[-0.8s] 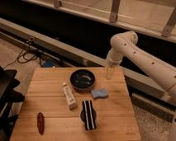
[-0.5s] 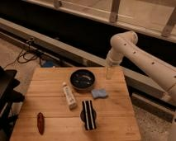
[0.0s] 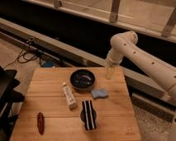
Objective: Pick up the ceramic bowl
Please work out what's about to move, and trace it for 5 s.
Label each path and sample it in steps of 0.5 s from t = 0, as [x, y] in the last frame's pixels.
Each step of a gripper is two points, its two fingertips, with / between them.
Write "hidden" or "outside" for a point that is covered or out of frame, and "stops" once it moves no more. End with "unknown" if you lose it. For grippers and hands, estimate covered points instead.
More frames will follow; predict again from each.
robot's right gripper: [108, 79]/[106, 62] [108, 79]/[106, 62] [108, 78]/[107, 62] [106, 79]/[105, 63] [104, 79]/[103, 64] [102, 79]/[102, 64] [102, 79]/[101, 64] [94, 82]/[90, 67] [90, 84]/[87, 69] [90, 84]/[87, 70] [90, 85]/[87, 70]

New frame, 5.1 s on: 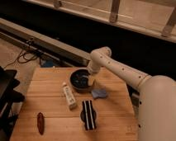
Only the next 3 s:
black ceramic bowl: [83, 81] [83, 81] [83, 81] [82, 79] [82, 76] [83, 75] [84, 75]
robot's right gripper: [90, 85]/[87, 70] [90, 88]/[88, 74] [86, 93]/[84, 80] [86, 89]/[85, 83] [85, 83]/[85, 82] [85, 79]/[85, 78] [86, 75]/[86, 74]

